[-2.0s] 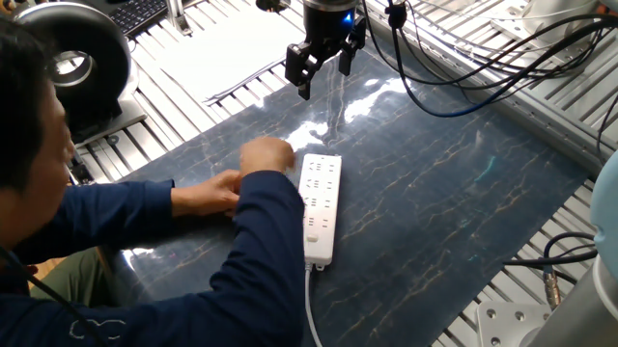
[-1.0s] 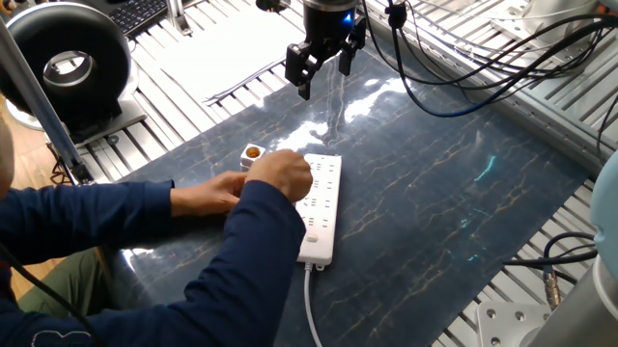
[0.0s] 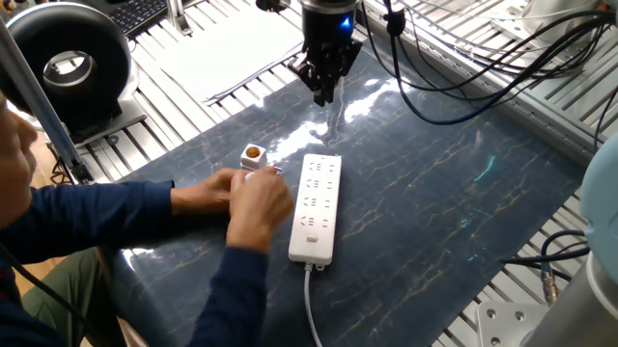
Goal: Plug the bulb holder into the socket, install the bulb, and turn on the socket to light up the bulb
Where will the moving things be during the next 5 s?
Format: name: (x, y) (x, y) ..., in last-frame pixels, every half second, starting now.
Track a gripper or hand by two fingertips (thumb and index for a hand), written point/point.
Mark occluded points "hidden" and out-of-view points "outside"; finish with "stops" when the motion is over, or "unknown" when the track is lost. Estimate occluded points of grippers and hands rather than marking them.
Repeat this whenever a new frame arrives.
white plug-in bulb holder: (257, 162) (257, 162) (257, 162) (257, 162) (261, 159) (268, 156) stops
white light bulb: (251, 182) (254, 179) (257, 213) (252, 221) stops
hand on the left: (241, 198)/(249, 174) (253, 200)/(251, 172) (246, 207)/(258, 182) (242, 163)/(250, 133) (255, 167)/(256, 137) (265, 168)/(264, 139) stops
hand on the right: (244, 176)/(271, 171) (278, 203)/(318, 206) (288, 235)/(340, 229) (293, 231)/(342, 225) (294, 232)/(347, 232) (295, 229)/(349, 233) (293, 227)/(350, 232) (292, 227)/(347, 231) (288, 223)/(344, 228) (269, 202)/(333, 212) (290, 217)/(346, 218)

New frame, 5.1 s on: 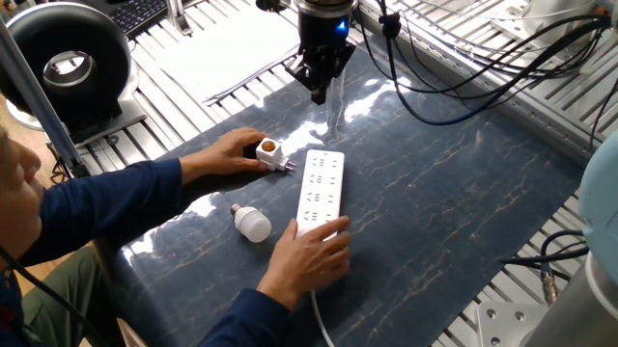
white plug-in bulb holder: (271, 155) (271, 155) (271, 155) (271, 154) (268, 145) (261, 130) (254, 118) (254, 111) (258, 108) (257, 106) (254, 102)
hand on the left: (269, 168)/(267, 138) (269, 168)/(267, 138) (269, 168)/(267, 138) (269, 166)/(267, 137) (265, 158)/(262, 130) (258, 146)/(252, 120) (250, 134)/(242, 115) (249, 126)/(240, 108) (251, 121)/(243, 102) (251, 120)/(242, 102) (248, 118)/(239, 99)
hand on the right: (294, 220)/(349, 220) (291, 227)/(345, 226) (291, 228)/(346, 230) stops
gripper: (318, 101)/(318, 100) (319, 97)/(320, 97) (305, 99)/(326, 85) (294, 95)/(314, 80) (278, 87)/(297, 73) (253, 86)/(275, 70) (244, 88)/(267, 71) (244, 89)/(266, 71) (244, 86)/(266, 69) (242, 87)/(264, 70) (235, 83)/(257, 67)

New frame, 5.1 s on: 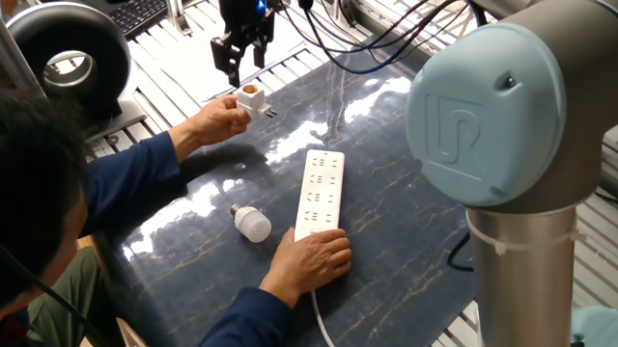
white plug-in bulb holder: (253, 101) (250, 99) (245, 95) (245, 94) (248, 93) (249, 90) (248, 89) (250, 94) (260, 104) (279, 115) (295, 124)
white light bulb: (251, 223) (251, 223) (251, 223) (251, 223) (251, 223) (251, 223) (248, 224) (238, 228) (228, 232) stops
white power strip: (319, 204) (319, 204) (319, 204) (319, 204) (319, 204) (316, 201) (309, 191) (309, 180) (313, 173) stops
hand on the left: (247, 118)/(238, 98) (244, 115)/(235, 97) (239, 112)/(230, 95) (240, 111)/(231, 93) (243, 124)/(243, 105) (258, 165)/(274, 147) (277, 197)/(298, 183) (278, 198)/(298, 182) (278, 200)/(299, 183) (280, 199)/(299, 180) (281, 197)/(299, 176)
hand on the right: (291, 228)/(345, 232) (291, 228)/(345, 232) (291, 228)/(345, 232) (291, 228)/(345, 232) (291, 228)/(344, 232) (286, 228)/(335, 227) (281, 214)/(319, 210) (289, 191)/(318, 191) (298, 184)/(325, 184) (299, 181)/(325, 175) (301, 178)/(326, 168)
gripper: (234, 83)/(257, 67) (228, 89)/(250, 72) (229, 92)/(248, 77) (236, 90)/(243, 84) (243, 87)/(244, 87) (246, 82)/(246, 82) (243, 82)/(244, 81) (242, 86)/(242, 86) (252, 96)/(252, 96) (274, 109)/(274, 109) (289, 118)/(289, 118)

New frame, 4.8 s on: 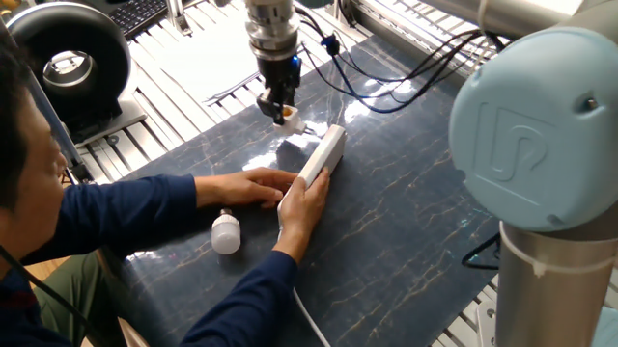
white plug-in bulb holder: (291, 121) (299, 129) (304, 135) stops
gripper: (284, 115)/(285, 115) (293, 123)/(293, 122) (297, 128)/(298, 128) (301, 130)/(301, 129) (303, 129)/(303, 129) (302, 130)/(302, 130) (300, 134)/(301, 134) (300, 134)/(301, 134) (300, 135)/(300, 134) (301, 128)/(301, 127) (301, 128)/(302, 127)

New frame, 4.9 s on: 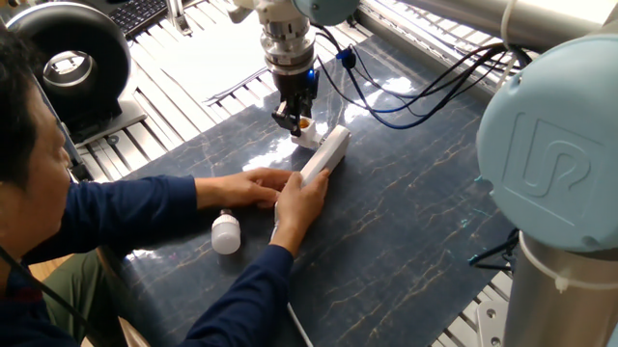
hand on the right: (296, 173)/(327, 170) (295, 172)/(326, 169) (294, 171)/(324, 167) (293, 171)/(323, 167) (293, 171)/(323, 166) (293, 171)/(323, 167) (292, 173)/(323, 167) (292, 173)/(323, 167) (292, 173)/(322, 168) (291, 174)/(321, 172) (267, 205)/(310, 192)
gripper: (302, 127)/(302, 126) (300, 129)/(301, 129) (301, 130)/(302, 129) (303, 132)/(303, 132) (302, 136)/(303, 136) (304, 140)/(305, 140) (308, 141)/(309, 140) (303, 143)/(308, 137) (293, 142)/(307, 123) (286, 133)/(300, 114) (270, 107)/(275, 101)

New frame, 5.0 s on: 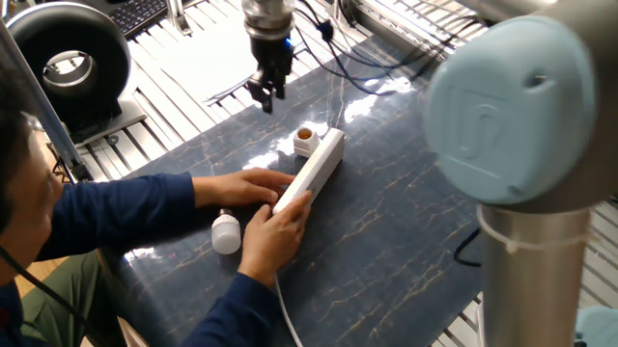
white plug-in bulb holder: (307, 143) (305, 143) (306, 142) (307, 142) (308, 142) (309, 142) (315, 144) stops
white light bulb: (226, 232) (226, 232) (230, 235) (225, 209) (230, 155) (235, 138) (239, 133) (250, 125) (252, 108) (248, 95) (246, 87)
white power strip: (310, 173) (311, 173) (312, 173) (313, 173) (314, 173) (317, 174) (323, 176) stops
hand on the left: (276, 198)/(295, 179) (244, 198)/(267, 187) (225, 218)/(244, 208) (209, 209)/(220, 192) (216, 168)/(218, 147) (229, 159)/(225, 141) (238, 155)/(231, 136) (248, 147)/(241, 126) (250, 131)/(243, 112) (248, 120)/(240, 101) (247, 111)/(238, 94)
hand on the right: (267, 205)/(310, 192) (275, 202)/(312, 193) (279, 201)/(314, 193) (280, 201)/(316, 194) (282, 202)/(318, 196) (287, 204)/(320, 198) (293, 206)/(326, 201) stops
gripper: (269, 106)/(274, 101) (254, 92)/(254, 92) (238, 88)/(239, 87) (262, 88)/(262, 88) (279, 93)/(280, 92) (257, 78)/(257, 78) (249, 77)/(254, 73) (236, 84)/(251, 71) (233, 86)/(247, 72) stops

